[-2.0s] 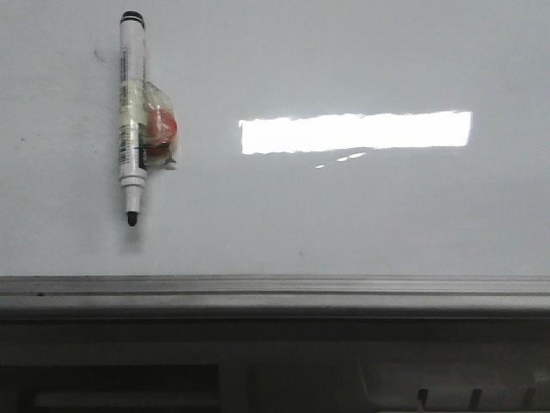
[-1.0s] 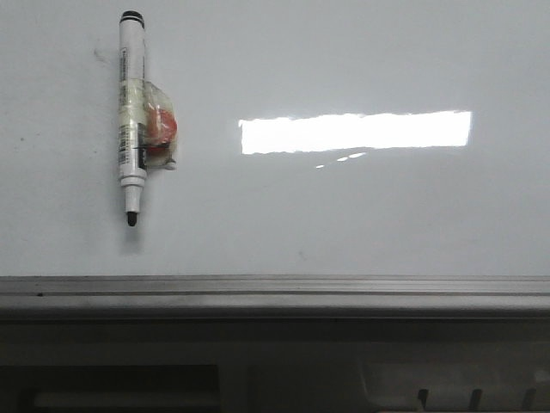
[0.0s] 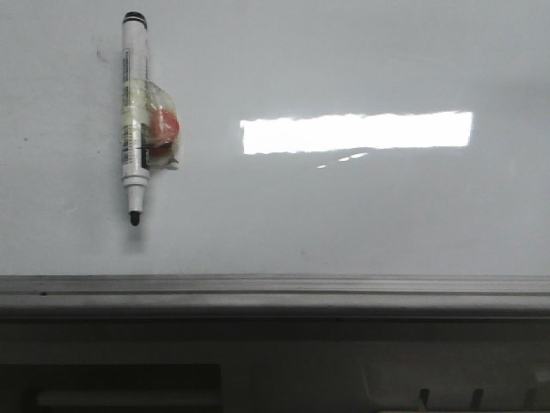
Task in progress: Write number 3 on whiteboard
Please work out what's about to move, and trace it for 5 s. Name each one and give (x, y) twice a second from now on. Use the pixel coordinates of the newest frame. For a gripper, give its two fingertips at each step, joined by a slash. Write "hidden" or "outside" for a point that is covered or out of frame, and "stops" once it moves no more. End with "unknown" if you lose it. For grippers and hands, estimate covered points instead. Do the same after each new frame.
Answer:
black marker with taped red magnet: (140, 118) (140, 118) (140, 118) (132, 82) (123, 36) (128, 0) (190, 1) (253, 3) (322, 3) (293, 27) (328, 25)
black robot gripper: outside outside (158, 169)/(120, 191) (150, 125)/(117, 138) (139, 70)/(112, 72) (131, 26)/(108, 19) outside outside outside (273, 17)/(311, 3) (307, 14)/(346, 3)

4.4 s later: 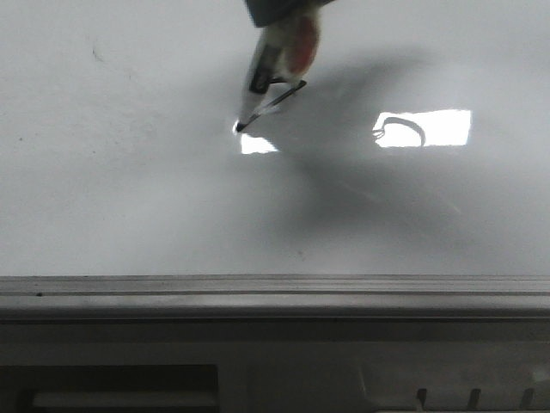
black marker with taped red magnet: (282, 28) (339, 26) (286, 20) (254, 17) hidden hidden hidden hidden (50, 33) (69, 55) (69, 53)
black robot gripper: (261, 17)/(299, 3) (318, 15)/(357, 3) (263, 8)/(302, 1) (230, 4)/(268, 0) outside outside outside outside (61, 64)/(49, 78) (81, 109)/(55, 125) (84, 109)/(56, 125)

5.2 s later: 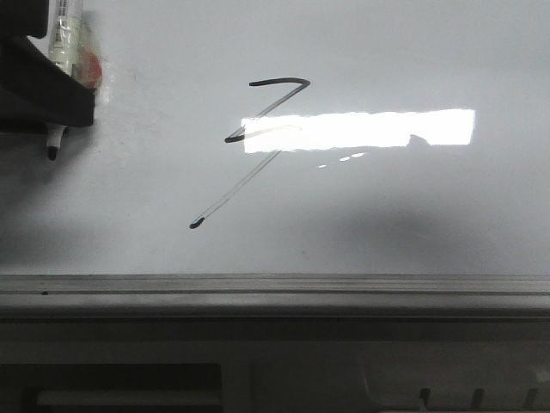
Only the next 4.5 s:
black marker with taped red magnet: (70, 53) (62, 48) (59, 52) stops
black robot gripper: (88, 110)/(58, 126) (110, 91)/(46, 120) outside outside outside outside outside outside outside outside

